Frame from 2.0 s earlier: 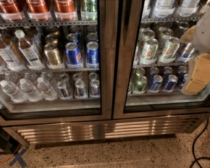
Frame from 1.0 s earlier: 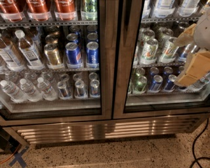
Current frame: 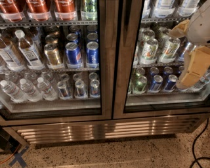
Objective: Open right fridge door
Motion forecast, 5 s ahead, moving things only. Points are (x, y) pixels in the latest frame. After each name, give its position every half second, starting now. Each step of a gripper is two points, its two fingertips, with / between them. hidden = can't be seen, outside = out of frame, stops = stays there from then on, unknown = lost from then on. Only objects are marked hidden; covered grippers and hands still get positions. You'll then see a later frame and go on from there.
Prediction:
robot gripper: (169, 34)/(177, 86) (171, 33)/(170, 80) (173, 31)/(162, 74) (175, 28)/(157, 68) (177, 23)/(157, 61) (172, 18)/(154, 55) (163, 13)/(150, 49) (157, 14)/(147, 48) (152, 15)/(143, 47) (144, 15)/(138, 46) (141, 15)/(135, 45)

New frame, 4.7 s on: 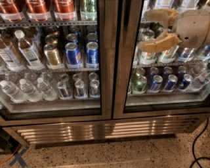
steel-framed glass fridge door: (163, 58) (163, 58) (163, 58) (163, 58) (163, 58) (163, 58) (164, 59) (164, 60) (164, 60) (165, 61) (165, 62)
robot gripper: (144, 15)/(138, 46) (139, 15)/(134, 44) (128, 15)/(127, 43) (120, 14)/(121, 40) (120, 15)/(121, 33) (120, 17)/(120, 27) (121, 21)/(121, 24) (122, 21)/(122, 24) (123, 19)/(123, 23) (126, 21)/(126, 24) (127, 24)/(127, 27)

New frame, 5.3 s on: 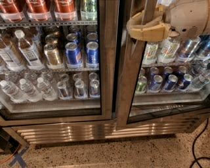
robot gripper: (128, 23)/(128, 27) (130, 23)/(130, 27) (130, 22)/(130, 26) (131, 22)/(131, 26) (132, 22)/(132, 25) (133, 22)/(133, 25) (133, 22)/(133, 25) (135, 16)/(134, 42) (147, 4)/(142, 58) (155, 0)/(150, 59) (169, 0)/(160, 61)

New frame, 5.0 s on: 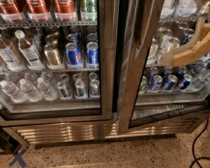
steel-framed glass fridge door: (166, 64) (168, 65) (169, 67) stops
robot gripper: (169, 0)/(160, 61) (175, 0)/(165, 62) (181, 0)/(169, 64) (186, 0)/(173, 65) (186, 0)/(174, 65) (186, 0)/(174, 65) (186, 0)/(174, 65) (186, 0)/(174, 65) (181, 3)/(173, 53) (175, 9)/(173, 37) (176, 18)/(177, 21)

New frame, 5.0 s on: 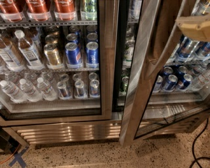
steel-framed glass fridge door: (170, 68) (170, 68) (171, 69) (171, 69) (172, 71) stops
robot gripper: (176, 18)/(177, 21) (183, 5)/(184, 9) (190, 1)/(190, 3) (196, 0)/(197, 2) outside outside outside outside outside outside outside

